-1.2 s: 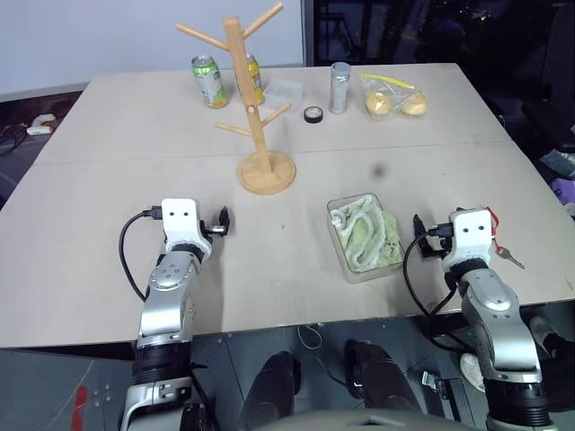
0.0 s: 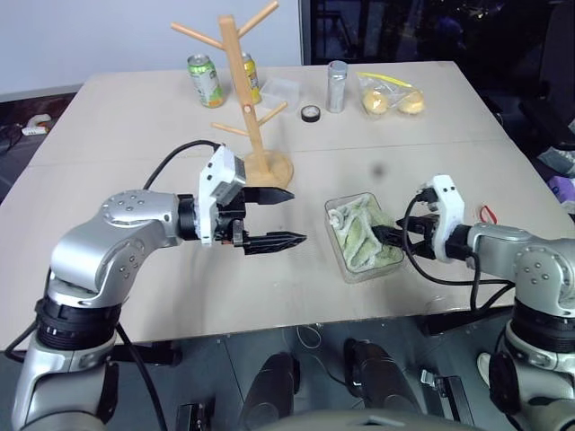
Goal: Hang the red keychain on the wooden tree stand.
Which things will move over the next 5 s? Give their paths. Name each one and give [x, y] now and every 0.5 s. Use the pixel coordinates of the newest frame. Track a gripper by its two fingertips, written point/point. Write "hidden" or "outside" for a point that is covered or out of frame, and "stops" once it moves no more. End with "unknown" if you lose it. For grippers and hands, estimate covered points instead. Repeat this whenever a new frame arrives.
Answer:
clear plastic container: [365, 238] [365, 237] [386, 206] [415, 161] [417, 160] [423, 161] [421, 160] [419, 160] [416, 160] stops
green and white cloth: [364, 233] [365, 231] [387, 201] [418, 155] [420, 153] [426, 155] [425, 155] [423, 154] [419, 154] stops
red keychain with key: [499, 238] [499, 238] [498, 237] [494, 235] [496, 236] [500, 238] [499, 237] [497, 237] [494, 235] [490, 231] [404, 191]
left gripper: [307, 237]/[295, 196] [310, 233]/[298, 190] [323, 211]/[307, 170] [339, 183]/[316, 146] [341, 200]/[323, 160] [349, 234]/[340, 186] [362, 248]/[358, 197] [367, 251]/[364, 198] [367, 247]/[363, 195] [368, 245]/[365, 193] [313, 211]/[298, 172]
right gripper: [371, 229]/[394, 222] [373, 232]/[387, 224] [400, 204]/[404, 198] [425, 159]/[437, 154] [436, 169]/[466, 164] [465, 205]/[501, 199] [472, 227]/[508, 223] [474, 235]/[509, 233] [476, 231]/[503, 228] [482, 226]/[486, 224] [401, 187]/[405, 184]

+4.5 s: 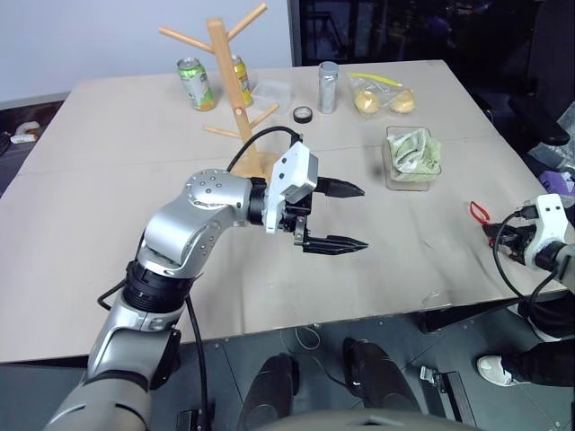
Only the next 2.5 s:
red keychain with key: [490, 231] [404, 191] [318, 151] [248, 121] [255, 127] [259, 131]
left gripper: [368, 245]/[365, 193] [313, 211]/[298, 172] [258, 176]/[231, 151] [217, 149]/[181, 135] [218, 147]/[182, 131] [218, 146]/[182, 129]
right gripper: [482, 226]/[486, 224] [401, 187]/[405, 184] [320, 147]/[324, 143] [250, 118]/[254, 111] [258, 124]/[263, 119] [263, 128]/[268, 123]

